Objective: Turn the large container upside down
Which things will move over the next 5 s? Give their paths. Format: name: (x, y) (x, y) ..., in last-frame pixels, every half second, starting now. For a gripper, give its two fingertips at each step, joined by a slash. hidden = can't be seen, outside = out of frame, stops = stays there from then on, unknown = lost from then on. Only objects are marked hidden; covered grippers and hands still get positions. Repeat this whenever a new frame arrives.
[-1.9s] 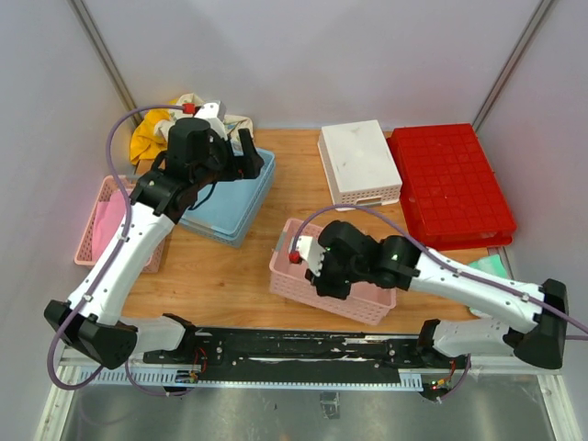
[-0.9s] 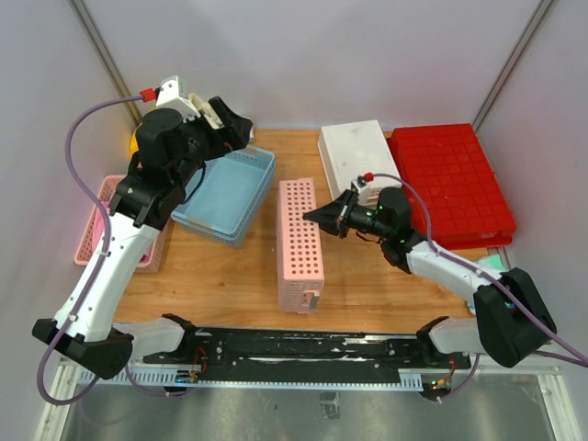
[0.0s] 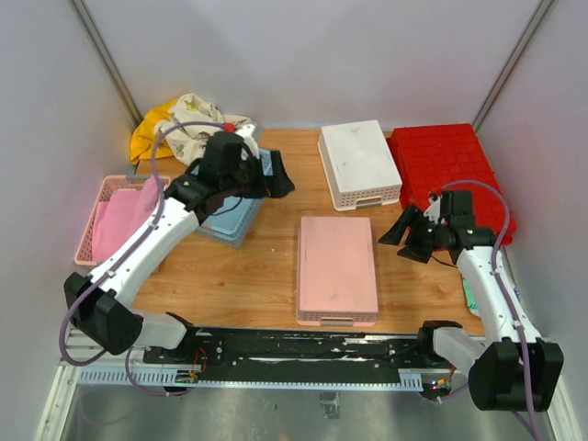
pink perforated basket: (337, 270) (345, 271) (374, 268) (375, 268) stops
blue perforated basket: (224, 192) (222, 188) (221, 186) (223, 190) (224, 191) (226, 203) (239, 236) (272, 248) (302, 229) (295, 146) (310, 136)
blue perforated basket: (224, 197) (223, 193) (222, 191) (224, 194) (224, 196) (226, 208) (239, 241) (280, 265) (324, 265) (305, 268) (300, 272)
robot's left gripper: (265, 187)/(294, 186) (281, 253)/(309, 257) (344, 245)/(368, 250) (301, 192)/(332, 199) (250, 189)/(274, 194) (260, 200)/(260, 201) (275, 260)/(275, 260) (299, 241)/(300, 241) (312, 222)/(312, 222) (291, 140)/(292, 140) (298, 126)/(298, 126)
robot's right gripper: (381, 240)/(398, 252) (403, 233)/(426, 243) (408, 228)/(432, 238) (404, 225)/(427, 234) (400, 224)/(422, 232) (398, 222)/(418, 230) (397, 221)/(416, 228) stops

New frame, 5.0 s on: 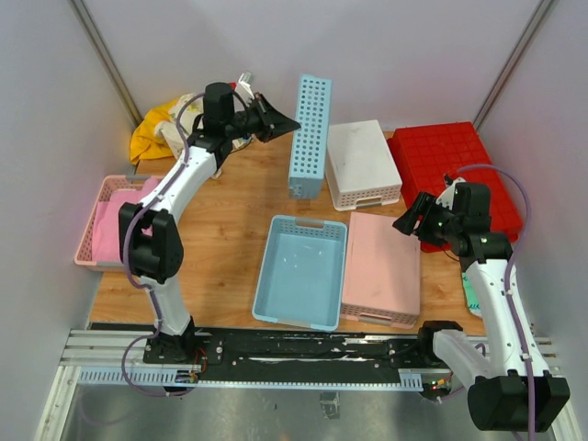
blue perforated basket: (311, 136) (287, 157) (288, 172) (287, 176) stops
blue perforated basket: (300, 272) (300, 272) (300, 272) (300, 272) (300, 272) (280, 271) (269, 270) (267, 267) (296, 268) (308, 259) (302, 268)
robot's left gripper: (298, 126)/(299, 126) (269, 149)/(269, 149) (243, 177)/(256, 162) (219, 162)/(247, 153) (280, 241)/(310, 244) (241, 258)/(273, 259) (286, 253)/(319, 259) (308, 273)/(314, 274) (313, 275)/(314, 275) (302, 245)/(303, 245) (295, 250)/(295, 249)

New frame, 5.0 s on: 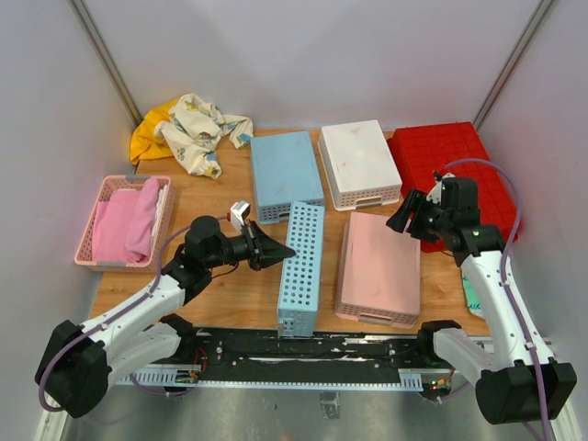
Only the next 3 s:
blue perforated basket: (301, 268) (290, 264) (285, 256) (286, 261) (286, 268) stops
robot's left gripper: (294, 253)/(295, 252) (276, 250)/(276, 249) (262, 243)/(263, 242) (221, 276)/(245, 260) (222, 228)/(254, 222) (245, 195)/(277, 194) (226, 186)/(258, 189)
robot's right gripper: (388, 222)/(407, 228) (387, 222)/(406, 228) (387, 222)/(406, 228) (387, 220)/(406, 227) (387, 220)/(408, 227) (434, 191)/(466, 205) (455, 192)/(488, 210)

